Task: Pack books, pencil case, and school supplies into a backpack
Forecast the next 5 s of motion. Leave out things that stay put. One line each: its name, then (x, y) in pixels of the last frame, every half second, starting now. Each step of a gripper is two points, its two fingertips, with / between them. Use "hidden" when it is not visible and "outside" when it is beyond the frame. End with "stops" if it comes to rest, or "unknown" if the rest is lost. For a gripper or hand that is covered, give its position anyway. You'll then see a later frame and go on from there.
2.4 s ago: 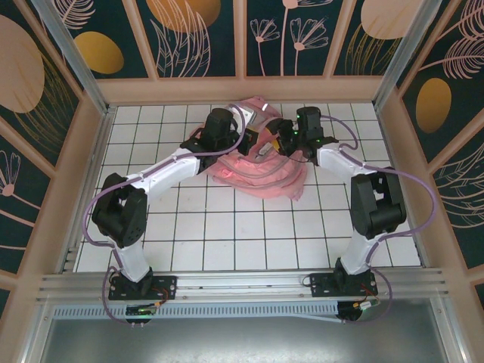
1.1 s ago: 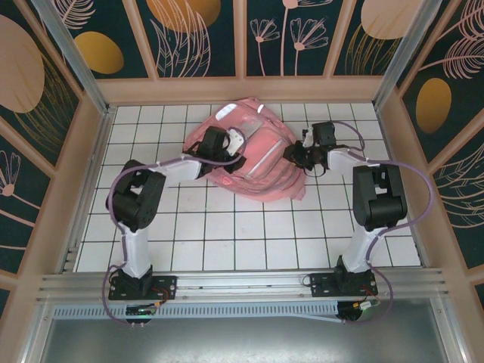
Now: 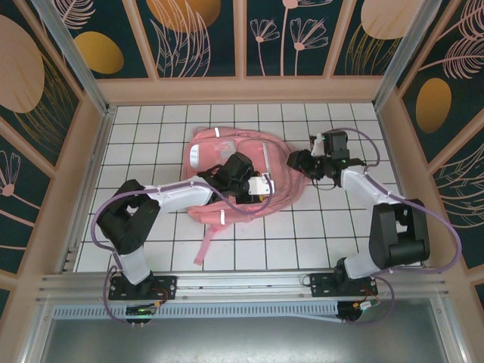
pink backpack: (242, 175) (239, 171) (238, 170) (236, 169) (228, 170) (218, 172) (214, 170) (210, 168) (209, 164) stops
left gripper: (263, 195)/(262, 199) (259, 188)/(259, 191) (259, 181)/(259, 185) (259, 175)/(259, 178) (242, 158)/(243, 161) (222, 138)/(223, 142) (221, 157)/(221, 160) (224, 184)/(224, 187) (217, 185)/(217, 188) (211, 181)/(211, 184) (214, 182)/(214, 185)
right gripper: (292, 160)/(293, 163) (275, 191)/(275, 194) (272, 186)/(273, 189) (270, 182)/(271, 185) (263, 185)/(264, 187) (255, 188)/(256, 191) (250, 187)/(251, 190) (245, 185)/(247, 187) (252, 178)/(254, 180) (255, 173)/(257, 171) (252, 173)/(254, 165)

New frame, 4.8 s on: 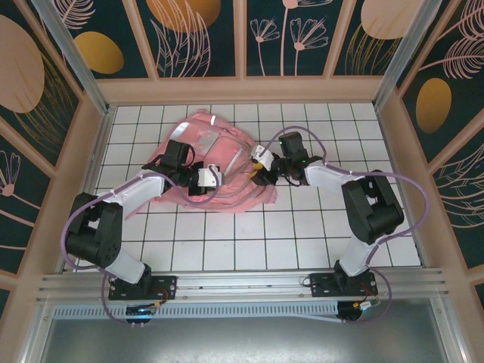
pink backpack: (209, 163) (214, 165) (219, 165) (231, 165) (242, 164) (240, 164) (238, 164) (230, 164) (227, 170) stops
left gripper: (212, 181)/(212, 184) (217, 184)/(216, 187) (221, 184)/(221, 190) (223, 168)/(225, 189) (225, 153)/(229, 188) (230, 167)/(230, 176) (230, 170)/(230, 174) (224, 171)/(224, 175) (225, 167)/(227, 181) (173, 153)/(193, 166) (138, 165)/(168, 164)
right gripper: (250, 174)/(253, 164) (254, 171)/(256, 165) (256, 170)/(257, 167) (252, 175)/(254, 173) (249, 180)/(251, 178) (249, 179)/(251, 176) (267, 168)/(269, 166) (264, 161)/(265, 159) (274, 162)/(287, 154) (306, 153)/(332, 150) (325, 160)/(354, 161)

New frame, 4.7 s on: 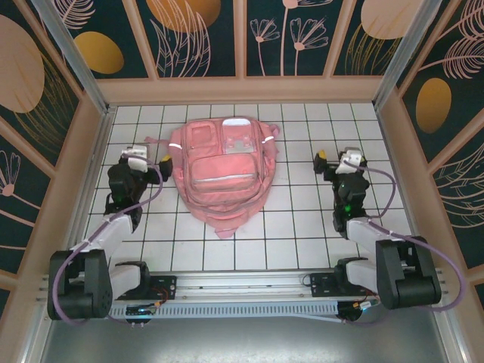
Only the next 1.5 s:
left gripper: (137, 155)/(168, 156) (139, 171)/(168, 169) (136, 168)/(166, 166) (135, 166)/(165, 164)
right gripper: (321, 151)/(351, 152) (328, 166)/(355, 167) (326, 163)/(354, 165) (325, 162)/(353, 163)

